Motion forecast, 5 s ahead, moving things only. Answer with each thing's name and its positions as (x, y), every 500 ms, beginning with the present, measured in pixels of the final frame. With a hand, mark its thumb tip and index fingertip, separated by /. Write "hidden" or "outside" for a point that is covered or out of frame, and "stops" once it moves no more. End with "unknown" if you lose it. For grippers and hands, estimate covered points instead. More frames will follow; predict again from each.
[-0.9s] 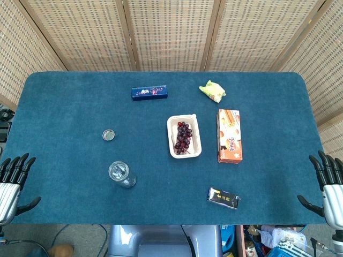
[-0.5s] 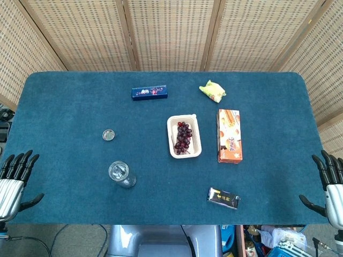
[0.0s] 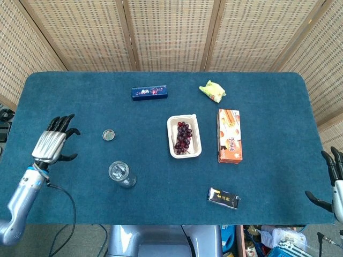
small round metal tea strainer: (108, 135) (108, 135) (108, 135) (109, 135) (106, 132) (100, 125) (102, 143) (114, 168) (117, 170) stops
left hand: (77, 155)/(79, 134) (91, 142)/(94, 130) (103, 135)/(105, 129) (107, 134)/(107, 132) (105, 132)/(105, 129) (98, 124)/(99, 121) (100, 143)/(101, 140) (113, 168)/(114, 165) (117, 170)/(118, 167) (115, 169)/(118, 167) (113, 168)/(125, 146)
right hand: (306, 192)/(323, 152) (310, 191)/(328, 150) (314, 190)/(333, 149) (315, 190)/(335, 149) (314, 190)/(333, 149) (310, 191)/(327, 151) (306, 191)/(322, 152) (307, 191)/(324, 151) (310, 190)/(327, 150) stops

